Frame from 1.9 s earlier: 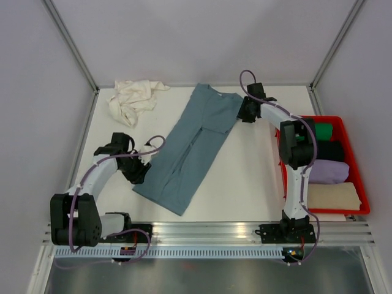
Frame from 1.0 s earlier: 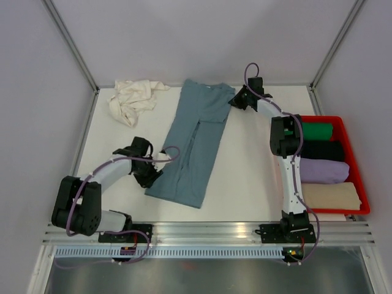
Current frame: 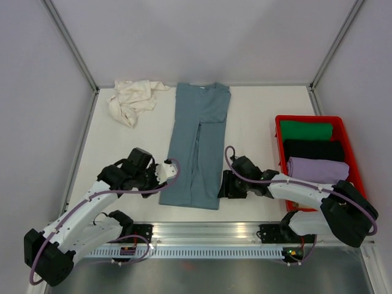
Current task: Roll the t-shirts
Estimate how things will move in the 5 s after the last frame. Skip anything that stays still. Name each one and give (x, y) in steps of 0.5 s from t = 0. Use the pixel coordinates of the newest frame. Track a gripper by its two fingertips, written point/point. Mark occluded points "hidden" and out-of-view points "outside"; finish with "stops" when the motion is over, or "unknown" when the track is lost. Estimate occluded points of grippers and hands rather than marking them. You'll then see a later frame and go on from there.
robot's left gripper: (154, 184)/(157, 192) (157, 185)/(160, 194) (168, 196)/(164, 209) (174, 201)/(168, 210) (178, 199)/(172, 208) (174, 205)/(174, 205) (178, 207)/(178, 207) (175, 197)/(175, 197) (173, 191)/(173, 191) stops
robot's right gripper: (218, 196)/(228, 197) (219, 201)/(219, 201) (231, 202)/(237, 202) (226, 177)/(233, 168) (232, 214)/(229, 202) (228, 208)/(226, 204) (228, 211)/(228, 211) (226, 196)/(226, 196) (229, 188)/(229, 188) (227, 179)/(230, 175) (217, 192)/(217, 192)

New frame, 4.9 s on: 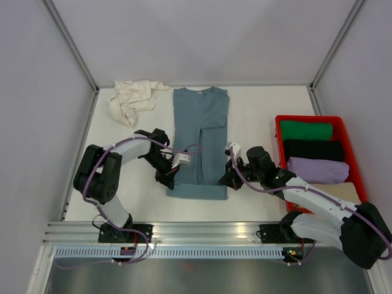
robot's left gripper: (174, 188)/(174, 188) (172, 184)/(172, 189) (175, 177)/(174, 185) (176, 187)/(175, 190) (176, 178)/(174, 189) (174, 191)/(170, 203) (173, 194)/(173, 196) (173, 196)/(173, 196) (171, 203)/(171, 203) (168, 198)/(168, 198) (167, 197)/(167, 197)
robot's right gripper: (218, 182)/(218, 182) (215, 192)/(215, 192) (216, 188)/(216, 188) (217, 188)/(217, 188) (219, 182)/(220, 180) (219, 196)/(220, 189) (225, 203)/(225, 196) (224, 199)/(224, 199) (227, 206)/(227, 206) (221, 202)/(221, 202) (215, 191)/(217, 178)

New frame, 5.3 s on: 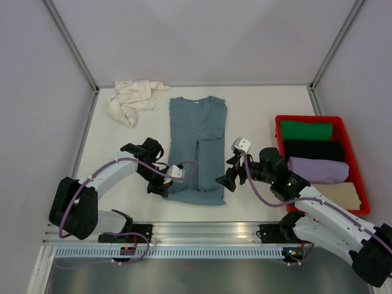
robot's left gripper: (167, 196)/(167, 196) (167, 195)/(167, 195) (167, 195)/(167, 195) (167, 194)/(167, 194) (167, 189)/(167, 189) (168, 180)/(168, 182) (167, 173)/(168, 176) (168, 166)/(170, 170) (171, 173)/(173, 180) (176, 177)/(177, 191) (178, 183)/(178, 192)
robot's right gripper: (216, 179)/(225, 162) (214, 201)/(220, 180) (220, 207)/(221, 190) (215, 200)/(215, 196) (219, 192)/(219, 192) (221, 188)/(221, 187) (222, 181)/(224, 178) (212, 171)/(212, 171) (206, 183)/(206, 183) (214, 181)/(214, 181) (214, 179)/(214, 179)

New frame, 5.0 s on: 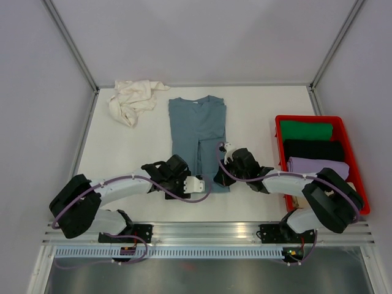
blue-grey t-shirt: (198, 145) (198, 144) (198, 143) (197, 146) (194, 152) (194, 149) (194, 153) (194, 157) stops
robot's left gripper: (178, 183)/(178, 196) (178, 185)/(178, 187) (178, 182)/(178, 183) (178, 186)/(178, 187) (174, 193)/(172, 198) (173, 178)/(172, 192) (172, 188)/(172, 188) (167, 194)/(167, 195) (169, 187)/(169, 190) (169, 185)/(169, 188) (169, 183)/(170, 185)
robot's right gripper: (214, 179)/(214, 179) (214, 173)/(225, 158) (223, 200)/(225, 179) (221, 188)/(222, 184) (220, 193)/(220, 192) (219, 187)/(220, 186) (215, 184)/(215, 184) (216, 198)/(216, 197) (219, 194)/(220, 193) (221, 192)/(222, 191) (226, 169)/(226, 169)

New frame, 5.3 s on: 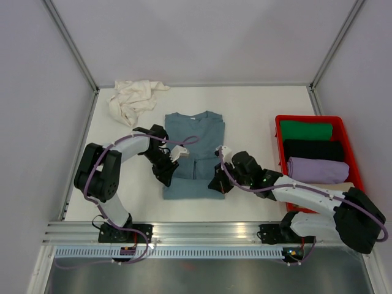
robot's left gripper: (168, 181)/(170, 185) (167, 175)/(170, 182) (170, 169)/(173, 183) (173, 183)/(173, 200) (173, 186)/(173, 192) (173, 191)/(173, 191) (173, 189)/(173, 189) (170, 189)/(170, 189) (169, 187)/(169, 187) (169, 189)/(169, 189) (167, 190)/(168, 195)
robot's right gripper: (208, 186)/(208, 186) (204, 187)/(204, 187) (204, 183)/(204, 183) (204, 182)/(204, 182) (204, 181)/(204, 181) (215, 163)/(220, 155) (221, 190)/(223, 179) (219, 203)/(219, 192) (216, 202)/(216, 190) (216, 196)/(216, 196) (215, 199)/(215, 199)

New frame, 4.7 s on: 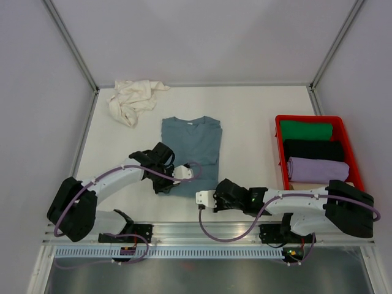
blue-grey t-shirt: (190, 157) (189, 160) (189, 160) (188, 160) (187, 161) (186, 162) (186, 161) (186, 159) (186, 153) (185, 151) (184, 150)
robot's left gripper: (168, 192)/(168, 192) (166, 192)/(167, 200) (167, 195)/(167, 195) (165, 195)/(165, 195) (163, 193)/(164, 202) (162, 198)/(162, 199) (159, 197)/(159, 197) (160, 189)/(161, 189) (161, 180)/(162, 181) (162, 178)/(162, 178) (161, 176)/(161, 177)
robot's right gripper: (215, 197)/(215, 197) (215, 198)/(215, 198) (214, 199)/(214, 199) (214, 198)/(214, 198) (216, 195)/(216, 195) (215, 195)/(215, 195) (212, 193)/(212, 193) (217, 187)/(217, 187) (216, 175)/(216, 174) (218, 165)/(220, 163) (194, 165)/(194, 165)

